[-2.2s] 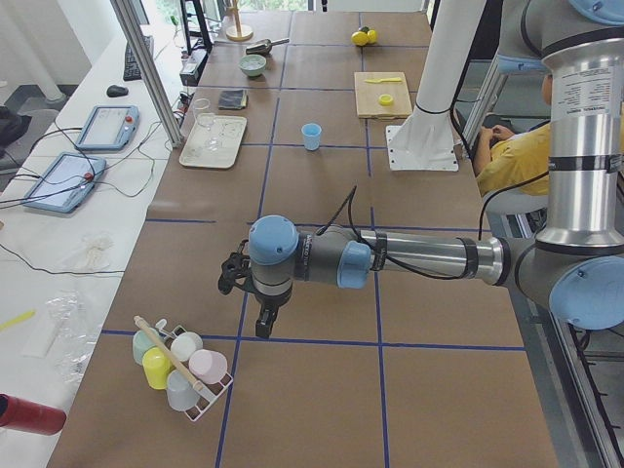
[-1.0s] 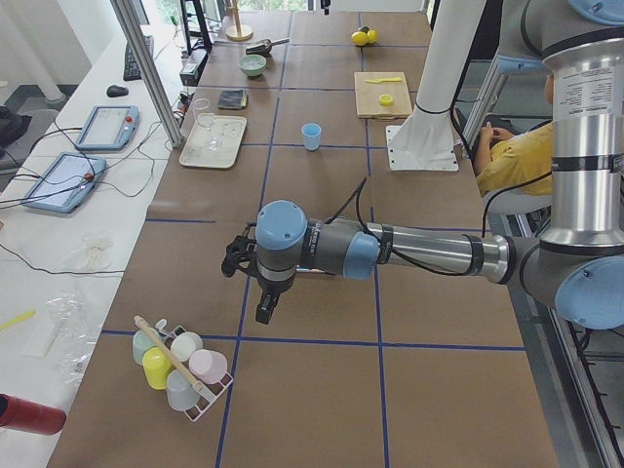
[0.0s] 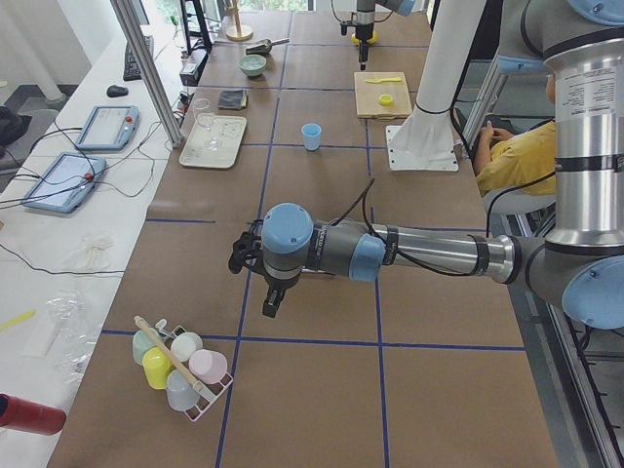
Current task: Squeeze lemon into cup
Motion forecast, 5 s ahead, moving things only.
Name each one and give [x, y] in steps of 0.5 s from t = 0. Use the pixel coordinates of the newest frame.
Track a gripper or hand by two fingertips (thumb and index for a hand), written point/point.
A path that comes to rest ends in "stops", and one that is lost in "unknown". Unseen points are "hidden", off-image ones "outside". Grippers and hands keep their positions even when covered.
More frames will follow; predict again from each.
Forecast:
yellow lemon half: [386, 99] [386, 99] [386, 99] [386, 99] [386, 99] [386, 99] [386, 99] [386, 99] [386, 98] [382, 95] [373, 93]
robot's right gripper: [361, 73]/[360, 66] [381, 95]/[379, 86] [384, 104]/[383, 93] [383, 105]/[383, 94] [382, 105]/[383, 94] [383, 106]/[383, 96] [383, 107]/[383, 98] [382, 106]/[383, 99] [382, 103]/[383, 97] [381, 99]/[381, 93] [375, 92]/[376, 87]

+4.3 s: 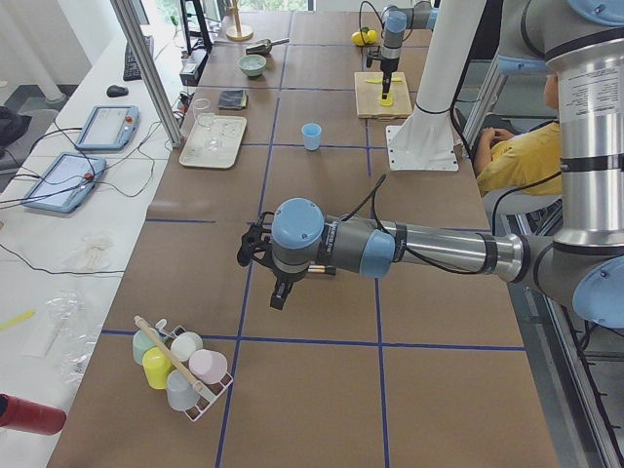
yellow lemon half: [386, 97] [377, 94] [368, 91] [359, 89] [343, 99] [327, 109] [314, 118] [313, 121] [313, 123] hidden hidden
robot's right gripper: [382, 100]/[382, 95] [378, 96]/[379, 90] [369, 90]/[371, 86] [354, 94]/[357, 90] [333, 101]/[337, 97] [313, 113]/[318, 109] [306, 124]/[311, 119] [306, 128]/[311, 123] [305, 129]/[312, 123] [304, 128]/[313, 120] [303, 100]/[312, 92]

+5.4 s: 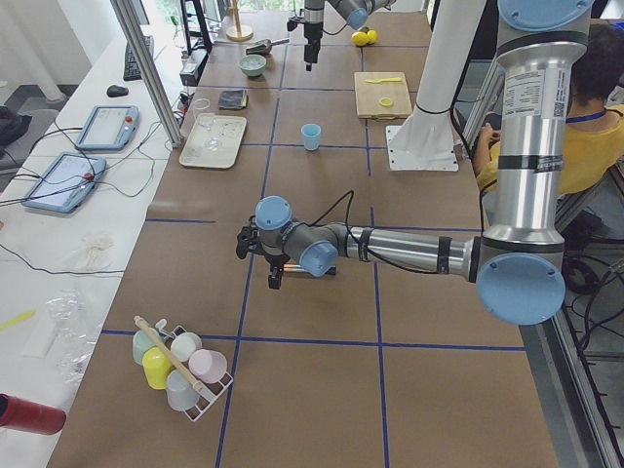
steel muddler with black tip: [303, 269] [303, 269] [303, 269] [303, 269] [301, 239] [299, 195] [296, 150] [298, 122] [302, 103] stops
robot's left gripper: [277, 285]/[283, 258] [280, 281]/[286, 257] [283, 280]/[288, 260] [285, 277]/[287, 266] [284, 259]/[286, 252] [277, 203]/[280, 196] [276, 135]/[281, 130] [285, 96]/[290, 91] [291, 87]/[296, 83] [292, 91]/[296, 87] [293, 102]/[297, 98]
robot's right gripper: [308, 72]/[313, 65] [310, 65]/[314, 58] [311, 65]/[314, 57] [311, 65]/[315, 57] [311, 65]/[314, 57] [312, 60]/[316, 53] [315, 55]/[319, 47] stops

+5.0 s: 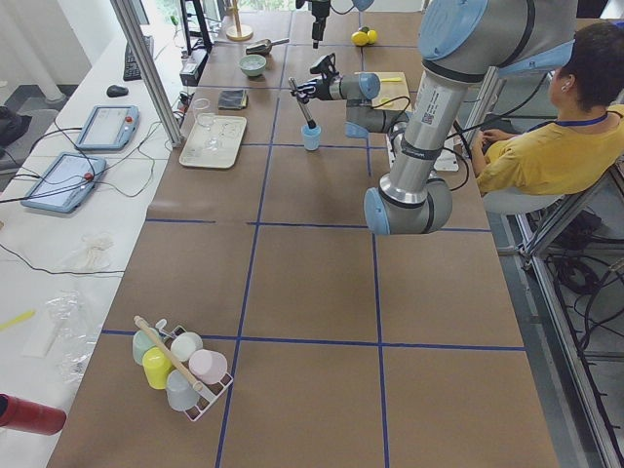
steel muddler with black tip: [302, 103] [303, 111] [303, 117] [299, 109] [295, 101] [296, 126] [301, 176] [304, 215] [305, 234] [305, 242] [306, 250]
person's right hand: [486, 138]/[479, 136] [487, 136]/[480, 133] [488, 133]/[481, 130] [488, 132]/[481, 128] [488, 131]/[481, 127] [494, 132]/[486, 129] [503, 135]/[496, 134] outside outside outside outside
robot's left gripper: [293, 101]/[297, 97] [293, 109]/[297, 105] [294, 108]/[298, 104] [291, 87]/[296, 83] [280, 85]/[285, 81] [286, 121]/[290, 116] [285, 176]/[288, 170] [286, 228]/[286, 222] [289, 249]/[290, 242] [289, 258]/[290, 251] [289, 260]/[289, 254]

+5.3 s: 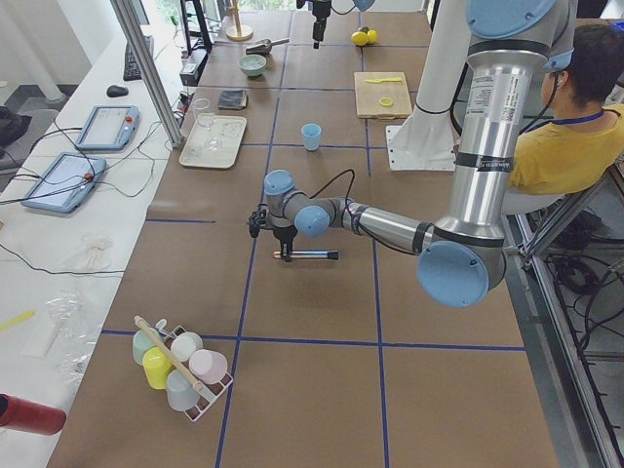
robot's left gripper: [289, 261]/[289, 255] [290, 259]/[290, 252] [291, 258]/[292, 251] [289, 258]/[292, 243] [284, 238]/[289, 217] [260, 242]/[272, 219] [262, 289]/[278, 261] [282, 339]/[296, 306] [292, 343]/[301, 307] [298, 334]/[302, 298] [300, 337]/[304, 302]
robot's right gripper: [315, 52]/[319, 45] [315, 52]/[319, 44] [315, 52]/[319, 45] [316, 53]/[320, 45] [316, 51]/[320, 44] [315, 40]/[318, 32] [320, 23]/[321, 16] [327, 19]/[326, 11] stops

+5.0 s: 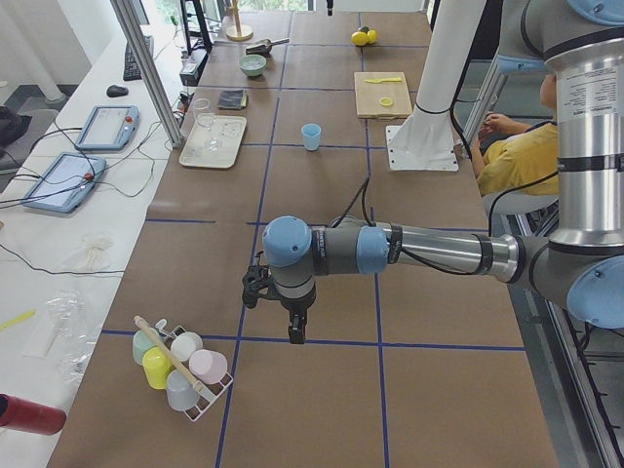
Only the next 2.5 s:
robot's left gripper: [300, 337]/[304, 302] [284, 324]/[290, 289] [282, 326]/[289, 291] [286, 334]/[295, 300] [290, 341]/[297, 305] [291, 343]/[298, 308]

